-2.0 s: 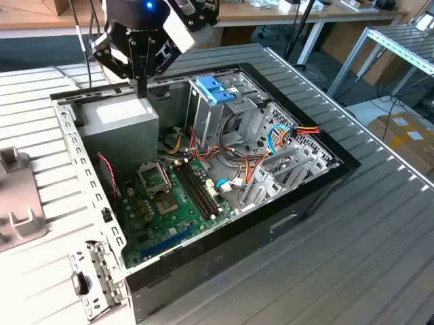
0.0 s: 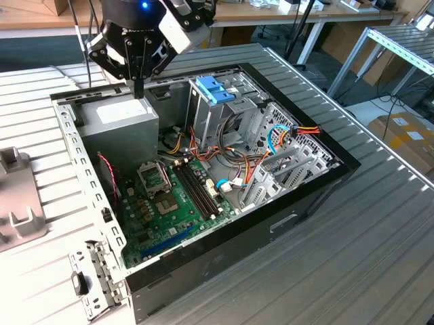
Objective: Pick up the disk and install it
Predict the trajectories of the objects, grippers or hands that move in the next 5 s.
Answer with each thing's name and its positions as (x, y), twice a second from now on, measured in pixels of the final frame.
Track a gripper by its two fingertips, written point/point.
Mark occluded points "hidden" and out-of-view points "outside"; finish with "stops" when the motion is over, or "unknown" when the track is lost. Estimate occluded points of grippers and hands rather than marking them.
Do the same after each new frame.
gripper: (142, 99)/(141, 99) (140, 99)/(140, 99) (139, 99)/(138, 99) (138, 99)/(138, 99) (137, 99)/(137, 100) (136, 100)/(135, 100) (133, 100)/(133, 100) (131, 101)/(130, 101) (128, 101)/(128, 102) stops

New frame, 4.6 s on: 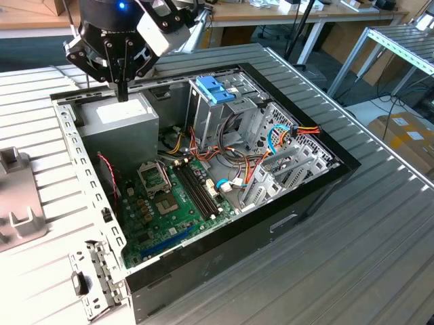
gripper: (126, 102)/(126, 102) (125, 102)/(124, 102) (123, 102)/(123, 103) (122, 103)/(121, 103) (120, 103)/(119, 103) (118, 104)/(118, 104) (116, 104)/(116, 104) (114, 104)/(114, 104) (113, 105)/(112, 105) (111, 105)/(110, 105) (108, 106)/(107, 106)

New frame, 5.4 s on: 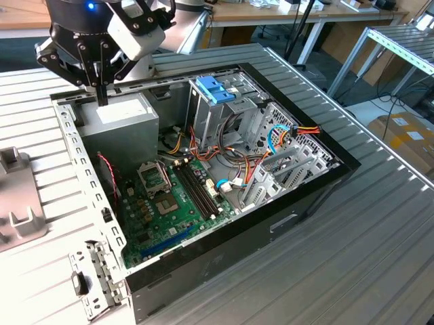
gripper: (106, 106)/(106, 106) (105, 106)/(104, 107) (103, 107)/(103, 107) (101, 107)/(101, 107) (99, 108)/(98, 108) (97, 108)/(97, 108) (95, 109)/(95, 109) (93, 109)/(93, 109) (91, 109)/(91, 109) (89, 110)/(89, 110) (87, 110)/(87, 110)

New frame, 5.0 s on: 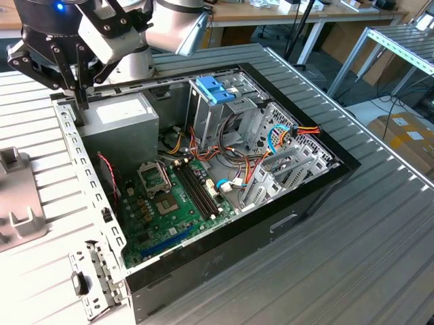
gripper: (87, 110)/(87, 110) (84, 111)/(84, 111) (82, 112)/(81, 112) (79, 112)/(78, 112) (76, 113)/(75, 113) (73, 113)/(73, 113) (71, 114)/(70, 114) (68, 114)/(67, 115) (65, 115)/(65, 115) (62, 116)/(62, 116) (58, 117)/(57, 117)

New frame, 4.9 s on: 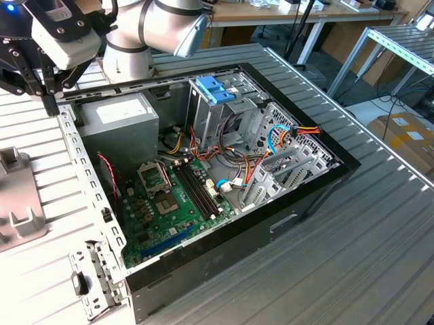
gripper: (58, 117)/(58, 117) (55, 117)/(55, 117) (52, 118)/(51, 118) (48, 119)/(48, 119) (45, 120)/(44, 120) (42, 120)/(41, 120) (38, 121)/(38, 121) (34, 122)/(34, 122) (30, 123)/(30, 123) (27, 123)/(27, 124) (24, 124)/(23, 124)

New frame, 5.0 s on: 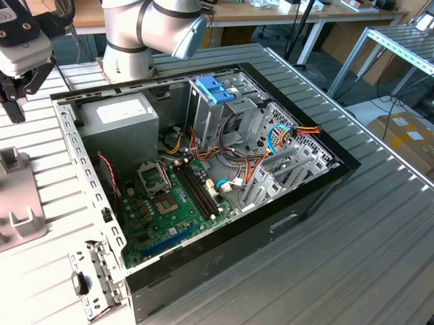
gripper: (24, 124)/(23, 124) (21, 125)/(20, 125) (15, 126)/(15, 126) (11, 127)/(11, 127) (6, 128)/(6, 128) (3, 129)/(2, 129) outside outside outside outside outside

